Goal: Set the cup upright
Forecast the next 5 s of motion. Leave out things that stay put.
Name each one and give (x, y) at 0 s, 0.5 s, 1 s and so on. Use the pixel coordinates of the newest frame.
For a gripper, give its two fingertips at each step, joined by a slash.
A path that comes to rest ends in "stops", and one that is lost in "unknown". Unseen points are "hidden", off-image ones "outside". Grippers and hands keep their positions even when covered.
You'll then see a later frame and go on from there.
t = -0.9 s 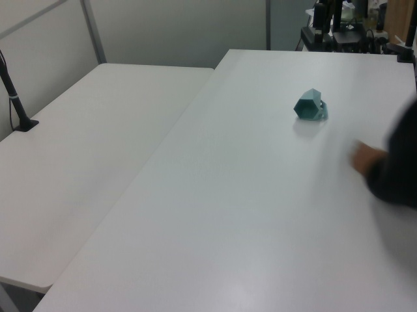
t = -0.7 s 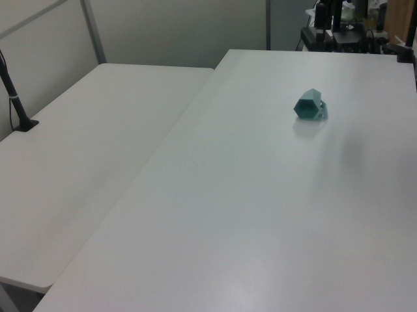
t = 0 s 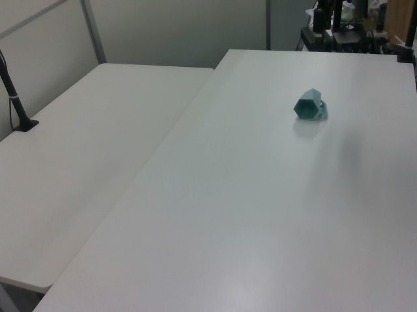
teal hexagonal cup: (310, 105) (310, 105) (310, 105) (310, 105) (310, 105) (310, 105) (310, 105) (309, 104) (309, 99) (307, 81) (304, 96)
gripper: (326, 28)/(319, 42) (312, 41)/(302, 64) (297, 78)/(293, 107) (298, 82)/(293, 110) (311, 81)/(304, 107) (314, 80)/(307, 105) (313, 84)/(308, 103) (311, 91)/(310, 94) (310, 89)/(309, 92) (313, 67)/(311, 69) (311, 86)/(309, 88)

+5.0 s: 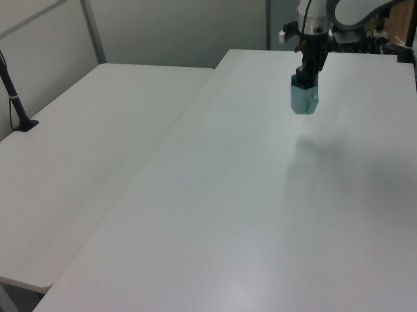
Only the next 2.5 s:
teal hexagonal cup: (304, 95) (299, 116) (294, 130) (292, 134) stops
gripper: (311, 85)/(310, 87) (306, 110)/(305, 111) (301, 123)/(300, 124) (307, 119)/(297, 126) (305, 87)/(287, 96) (306, 43)/(291, 50)

